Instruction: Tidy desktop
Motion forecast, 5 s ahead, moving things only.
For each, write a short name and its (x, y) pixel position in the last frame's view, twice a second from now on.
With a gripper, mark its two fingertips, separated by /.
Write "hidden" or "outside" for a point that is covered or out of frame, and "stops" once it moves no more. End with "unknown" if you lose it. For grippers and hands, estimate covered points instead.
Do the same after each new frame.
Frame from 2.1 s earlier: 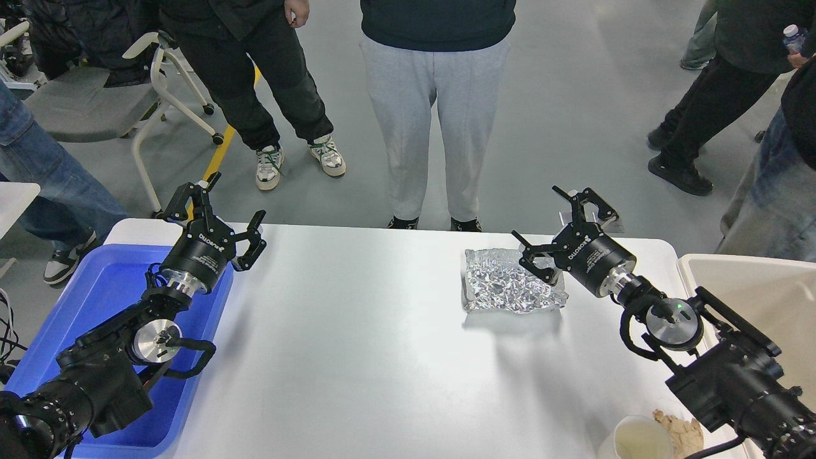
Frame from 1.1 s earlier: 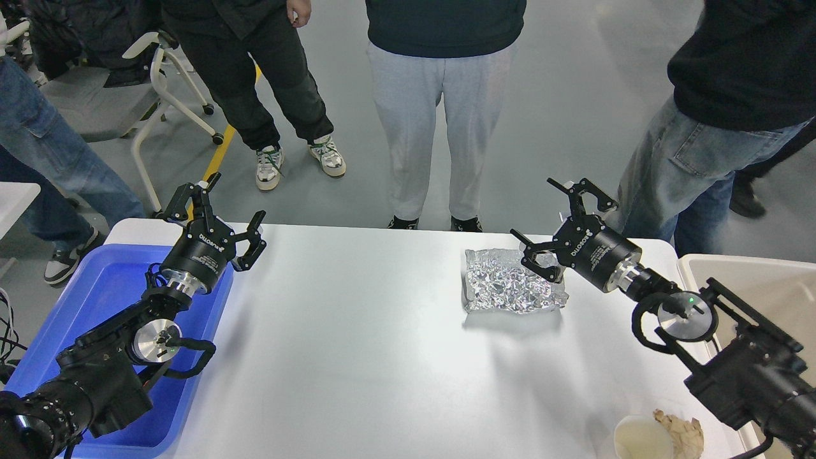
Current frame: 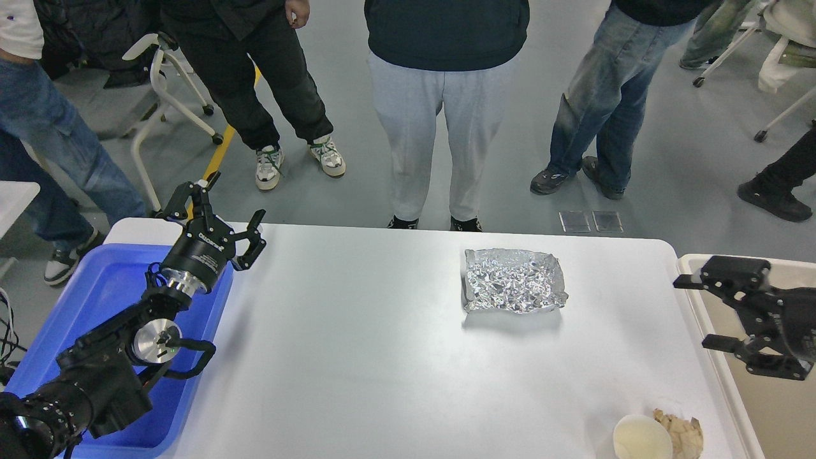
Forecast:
white paper cup: (637, 442) (637, 442) (637, 442) (637, 442) (637, 442) (637, 442) (636, 442) (631, 443) (650, 428) (715, 364) (772, 312)
robot's right gripper: (667, 266)/(687, 322) (718, 345)/(763, 396) (699, 390)/(749, 436) (653, 409)/(702, 449) (645, 435)/outside (631, 432)/outside (632, 439)/(656, 457) (645, 448)/(645, 448) (658, 436)/(658, 436) (728, 367)/(728, 367) (804, 315)/(804, 315)

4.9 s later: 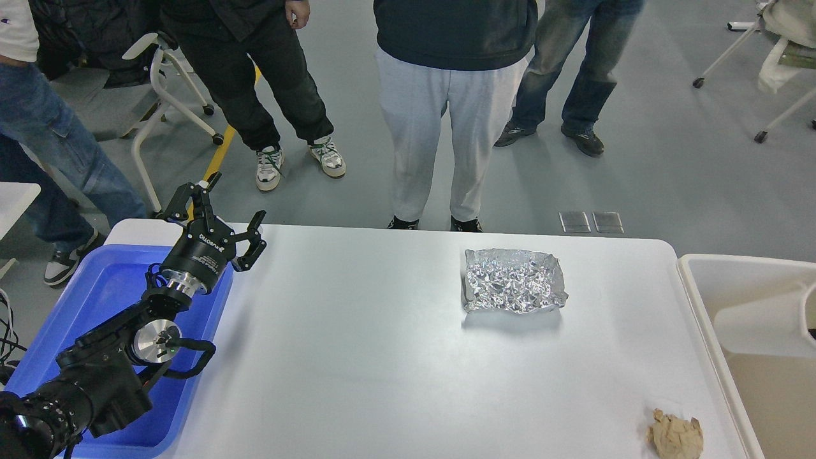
white paper cup: (769, 323) (783, 272) (796, 256) (802, 281) (809, 334) (811, 356) hidden hidden hidden hidden hidden
robot's right gripper: (790, 325)/(790, 325) (814, 273)/(814, 273) outside outside outside outside outside outside/(802, 354) (759, 192)/(718, 232) (663, 100)/(614, 138) (568, 116)/(524, 152)

